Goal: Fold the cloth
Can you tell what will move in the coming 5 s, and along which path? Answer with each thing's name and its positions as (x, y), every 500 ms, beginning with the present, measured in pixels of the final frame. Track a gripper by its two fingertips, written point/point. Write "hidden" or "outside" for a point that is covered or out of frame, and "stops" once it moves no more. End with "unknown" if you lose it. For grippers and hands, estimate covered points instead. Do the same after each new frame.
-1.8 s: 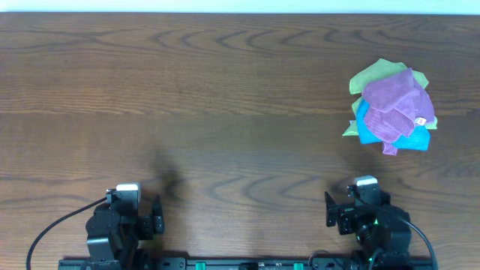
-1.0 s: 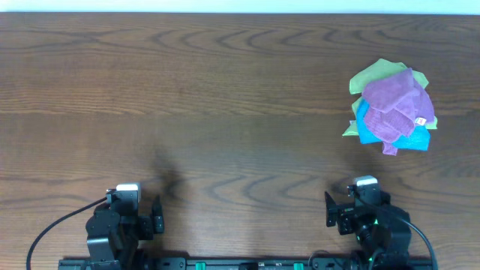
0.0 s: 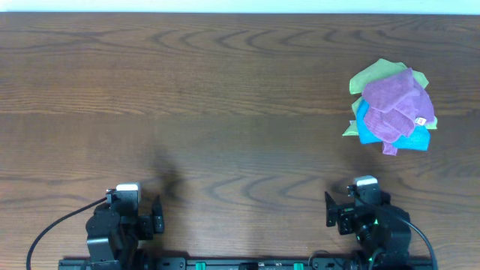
purple cloth: (397, 104) (397, 104) (397, 104) (397, 104) (397, 104) (396, 104) (397, 97) (359, 92) (256, 136) (231, 131) (233, 128)
robot's right gripper: (327, 194)/(364, 187) (327, 194)/(364, 187) (330, 184)/(369, 179) (375, 130)/(421, 139) (391, 80)/(434, 93) (391, 88)/(428, 102) (402, 88)/(402, 88) (367, 76)/(367, 76) (251, 128)/(251, 128) (231, 127)/(240, 122) (236, 110)/(259, 103)

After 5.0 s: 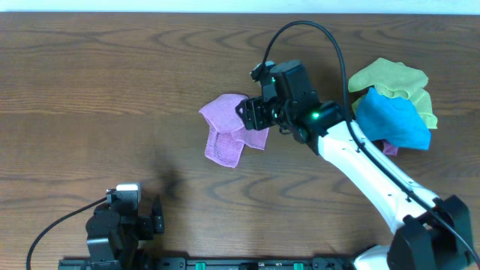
purple cloth: (233, 128) (233, 128) (233, 128) (233, 128) (232, 127) (227, 124) (259, 94) (265, 93) stops
robot's left gripper: (120, 197)/(157, 198) (120, 197)/(157, 198) (120, 197)/(157, 198) (120, 197)/(157, 198) (120, 197)/(157, 198) (120, 197)/(157, 198) (120, 197)/(157, 198) (120, 197)/(157, 198) (120, 197)/(157, 198) (122, 184)/(160, 187) (148, 155)/(180, 156)
robot's right gripper: (236, 110)/(259, 103) (223, 127)/(241, 129) (230, 127)/(248, 129) (230, 120)/(243, 122) (231, 120)/(238, 121) (219, 91)/(219, 91) (281, 54)/(285, 55) (267, 69)/(293, 77) (276, 91)/(305, 100) (298, 98)/(328, 106) (302, 98)/(330, 108)

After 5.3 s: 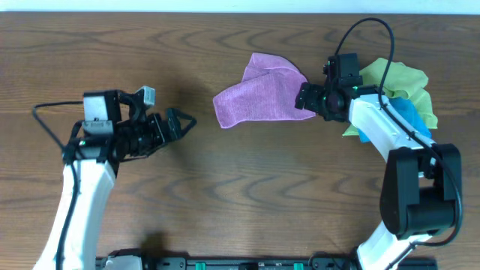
purple cloth: (265, 93) (265, 93) (265, 93) (265, 93) (265, 93) (265, 93) (263, 90) (258, 81) (252, 72) (247, 64) (246, 75)
robot's left gripper: (173, 132)/(195, 120) (194, 122)/(209, 102) (212, 125)/(227, 105) (214, 126)/(230, 106) (218, 125)/(235, 105) (228, 119)/(228, 118) (218, 112)/(218, 111) (217, 111)/(218, 111) (215, 100)/(215, 100) (199, 37)/(199, 37) (186, 38)/(186, 37)
robot's right gripper: (298, 99)/(325, 109) (295, 98)/(324, 109) (294, 98)/(322, 109) (294, 98)/(322, 109) (293, 98)/(321, 109) (292, 98)/(321, 109) (293, 102)/(322, 113) (294, 104)/(315, 113) (294, 100)/(294, 100) (299, 50)/(299, 50) (300, 36)/(300, 36)

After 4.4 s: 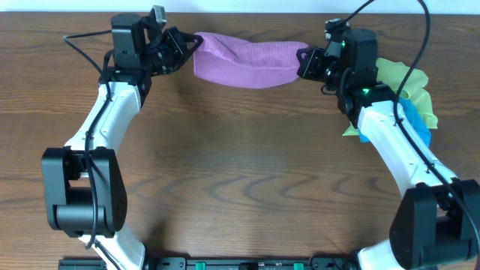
purple cloth: (247, 62) (246, 73) (245, 85) (242, 108) (241, 116) (239, 103) (236, 93) stops
robot's left gripper: (201, 41)/(201, 40) (188, 33)/(189, 32) (190, 92)/(191, 92) (195, 146)/(196, 145) (195, 155)/(196, 154) (195, 125)/(196, 124) (187, 94)/(187, 94) (185, 84)/(186, 83) (187, 90)/(188, 90) (178, 89)/(190, 78) (188, 69)/(189, 69)
robot's right gripper: (298, 53)/(298, 53) (300, 31)/(300, 31) (298, 87)/(298, 87) (289, 124)/(289, 124) (293, 140)/(293, 140) (288, 107)/(288, 107) (288, 81)/(288, 81) (285, 76)/(285, 76) (285, 77)/(286, 77) (280, 71)/(295, 72) (281, 65)/(301, 67)

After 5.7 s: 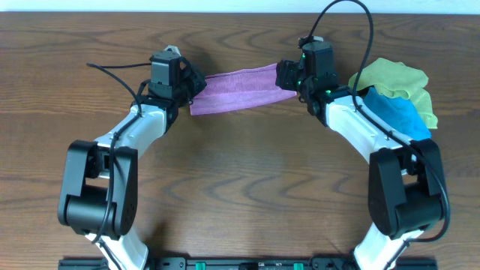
purple cloth: (239, 90) (239, 90) (239, 90) (239, 90) (239, 90) (239, 90) (238, 89) (233, 88) (226, 88) (222, 89) (219, 89)
robot's left gripper: (202, 76)/(202, 75) (201, 78)/(201, 78) (203, 88)/(204, 88) (202, 95)/(203, 95) stops
robot's right gripper: (278, 66)/(298, 70) (279, 79)/(301, 83) (288, 73)/(306, 79) (283, 78)/(301, 84) (282, 79)/(299, 85) (281, 82)/(297, 89) (281, 81)/(281, 81) (274, 65)/(274, 65) (241, 69)/(241, 69) (229, 75)/(229, 75) (220, 75)/(220, 75)

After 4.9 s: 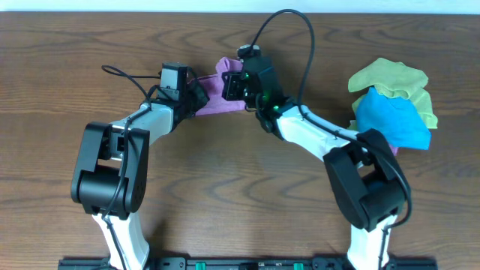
robot's left gripper: (204, 96)/(204, 95) (195, 92)/(196, 92) (175, 82)/(176, 82) (162, 79)/(163, 79) (161, 85)/(174, 73) (164, 92)/(183, 74) (168, 97)/(187, 79) (172, 104)/(189, 84) (173, 111)/(191, 90) (184, 113)/(204, 94) (188, 113)/(208, 93)
robot's right gripper: (223, 75)/(223, 75) (211, 80)/(211, 80) (202, 85)/(203, 85) (186, 89)/(194, 88) (191, 79)/(219, 75) (225, 86)/(256, 78) (267, 97)/(302, 84) (295, 140)/(331, 130) (308, 168)/(342, 165) stops

